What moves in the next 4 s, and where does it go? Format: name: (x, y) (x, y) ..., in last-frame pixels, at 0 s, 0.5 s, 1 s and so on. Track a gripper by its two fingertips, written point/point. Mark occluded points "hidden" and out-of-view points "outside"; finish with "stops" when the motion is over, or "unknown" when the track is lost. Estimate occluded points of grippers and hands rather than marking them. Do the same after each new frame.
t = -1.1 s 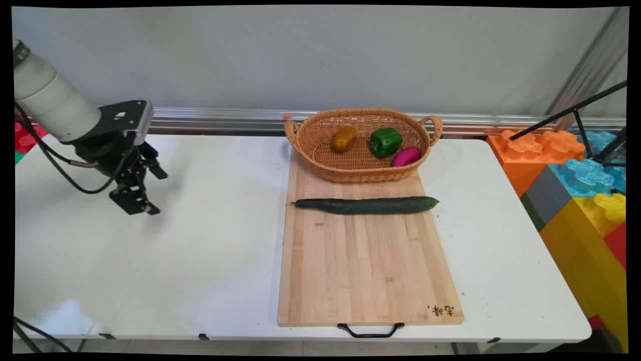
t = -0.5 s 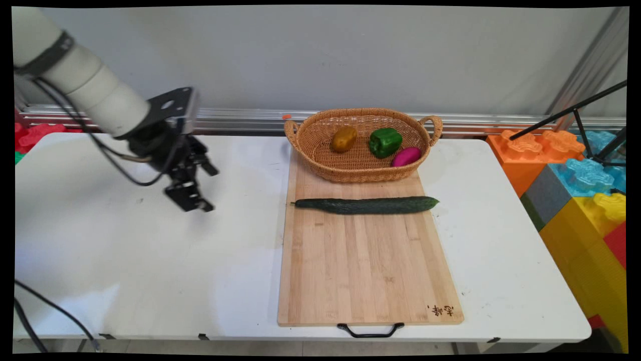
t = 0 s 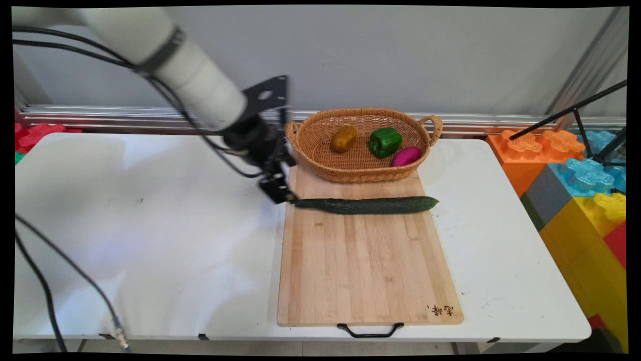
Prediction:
dark green cucumber: (368, 206) (368, 206) (368, 206) (368, 206) (369, 204) (384, 180) (397, 131) (383, 132) (382, 148)
black robot gripper: (294, 200)/(293, 163) (335, 203)/(332, 168) (347, 219)/(344, 187) (348, 215)/(347, 197) (348, 212)/(347, 198) (358, 190)/(356, 175) (369, 141)/(367, 127) (359, 139)/(359, 126) (359, 155)/(358, 143)

